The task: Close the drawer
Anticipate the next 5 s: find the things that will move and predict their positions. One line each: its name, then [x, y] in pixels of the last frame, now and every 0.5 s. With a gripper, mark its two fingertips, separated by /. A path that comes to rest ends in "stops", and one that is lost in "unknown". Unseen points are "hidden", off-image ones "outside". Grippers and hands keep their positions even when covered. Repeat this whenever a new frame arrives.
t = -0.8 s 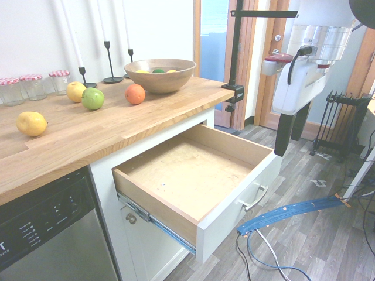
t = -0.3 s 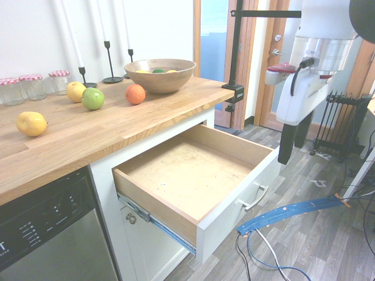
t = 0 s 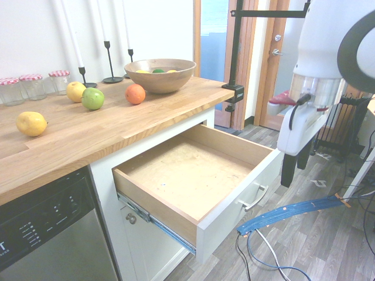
white-fronted wooden drawer: [194, 183] [194, 183] [194, 183] [194, 183] [194, 183] [194, 183] [189, 180] [178, 174] [166, 169] [158, 164] [150, 161]
gripper: [299, 166]/[287, 181] [299, 199]/[288, 216] [289, 209]/[279, 225] [280, 209]/[270, 225] [275, 212]/[269, 221] [271, 212]/[270, 214] [261, 209]/[261, 209] [243, 203]/[243, 203] [221, 189]/[221, 189] [208, 176]/[208, 176] [198, 170]/[198, 170]

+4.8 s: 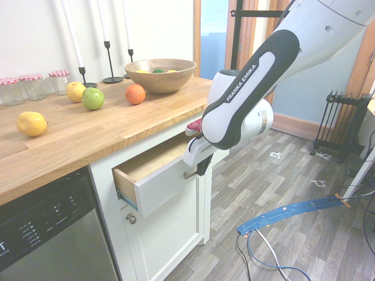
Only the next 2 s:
white-fronted wooden drawer: [152, 162] [147, 159] [142, 156] [138, 154] [136, 153]
gripper: [202, 173]/[202, 173] [191, 167]/[191, 167] [180, 164]/[180, 164] [178, 163]/[178, 163] [181, 166]/[181, 166]

